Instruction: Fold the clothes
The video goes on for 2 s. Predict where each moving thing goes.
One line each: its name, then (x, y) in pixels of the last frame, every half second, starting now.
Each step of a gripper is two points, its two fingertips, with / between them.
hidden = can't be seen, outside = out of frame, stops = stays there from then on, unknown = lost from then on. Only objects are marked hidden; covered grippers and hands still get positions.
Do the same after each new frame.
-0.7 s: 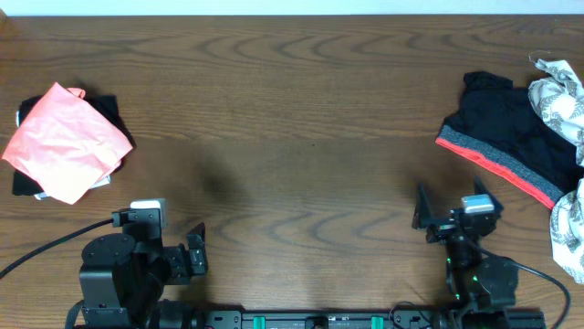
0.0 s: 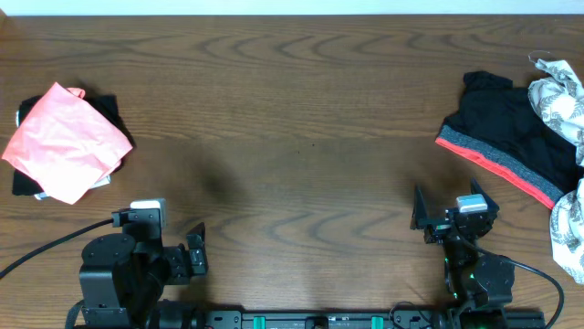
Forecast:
robot's left gripper: (150, 226)/(202, 226) (148, 231)/(202, 233) (153, 194)/(204, 194) (159, 188)/(207, 186) (159, 188)/(207, 186)

